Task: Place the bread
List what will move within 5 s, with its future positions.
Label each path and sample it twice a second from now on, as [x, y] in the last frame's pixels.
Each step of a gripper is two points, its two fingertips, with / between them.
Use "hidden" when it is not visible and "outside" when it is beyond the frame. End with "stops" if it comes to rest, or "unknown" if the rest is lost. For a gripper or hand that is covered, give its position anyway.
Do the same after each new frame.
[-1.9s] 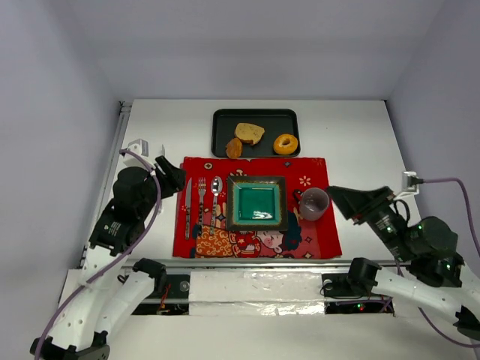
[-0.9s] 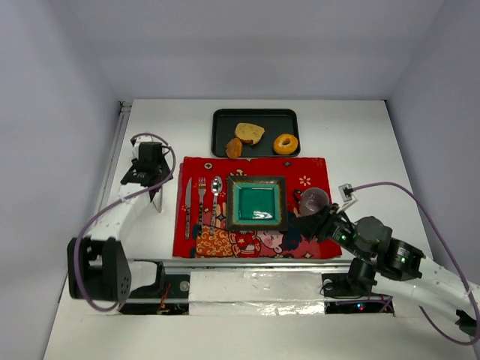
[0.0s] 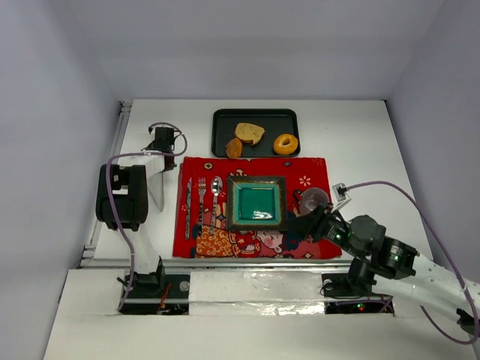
metal tongs: [157, 177] [159, 150] [177, 152] [192, 159] [202, 163] [208, 165] [214, 166] [237, 168] [249, 169] [249, 167] [250, 163]
robot's left gripper: [161, 167]/[162, 166] [159, 143]/[160, 142] [185, 140]/[186, 140] [200, 149]/[200, 149] [204, 164]/[204, 164] [206, 175]/[206, 175] [205, 172]/[210, 183] [183, 172]/[202, 178] [177, 182]/[198, 183] stops
robot's right gripper: [282, 220]/[289, 219] [254, 225]/[268, 222] [225, 199]/[227, 199] [196, 204]/[210, 199] [186, 206]/[195, 201] [190, 213]/[190, 210] [200, 205]/[202, 204] [235, 186]/[240, 185] [250, 199]/[257, 198] [247, 183]/[258, 181] [244, 179]/[254, 178]

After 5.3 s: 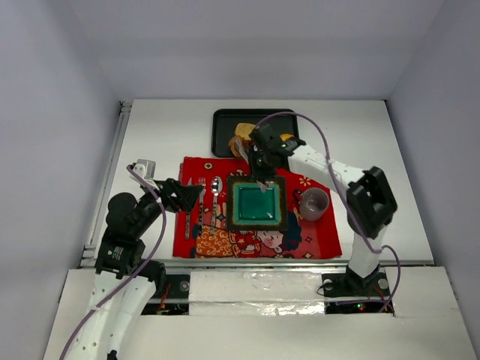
metal tongs: [251, 161] [267, 204] [263, 197] [267, 170] [276, 147] [277, 142] [278, 137] [294, 195] [293, 207] [291, 189] [296, 165]
small brown bread: [237, 146] [247, 185] [248, 197] [247, 200] [247, 200] [247, 200] [247, 200] [247, 200] [245, 201] stops
yellow bread slice: [249, 133] [249, 133] [249, 133] [249, 133] [249, 130] [250, 124] [251, 117] [266, 173] [267, 189] stops
robot's right gripper: [251, 179]/[256, 179] [269, 227]/[275, 226] [262, 229]/[274, 228] [260, 178]/[271, 179] [267, 161]/[276, 163] [264, 163]/[266, 163] [271, 159]/[273, 159] [288, 216]/[290, 217] [288, 230]/[290, 231] [281, 201]/[289, 203] [289, 174]/[297, 176]

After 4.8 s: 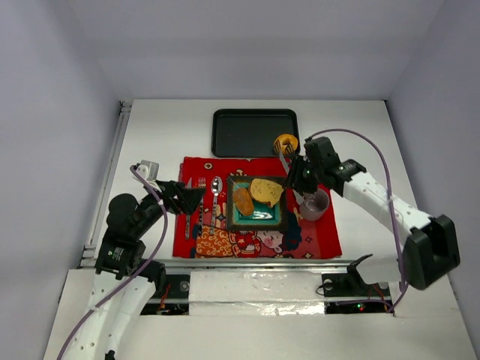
metal tongs: [291, 170] [301, 160] [299, 160] [296, 175] [288, 213] [287, 228] [293, 212] [334, 151] [352, 142] [356, 152] [359, 155]
orange bagel: [286, 144] [286, 144] [285, 143] [276, 158] [258, 197] [254, 213] stops
robot's right gripper: [284, 186]/[292, 188] [292, 174]/[300, 176] [291, 176]/[299, 178] [291, 167]/[294, 168] [286, 228]/[289, 228] [286, 252]/[289, 253] [284, 239]/[290, 240] [311, 147]/[315, 150] [344, 152]/[348, 154] [349, 167]/[360, 170] [349, 147]/[370, 155]

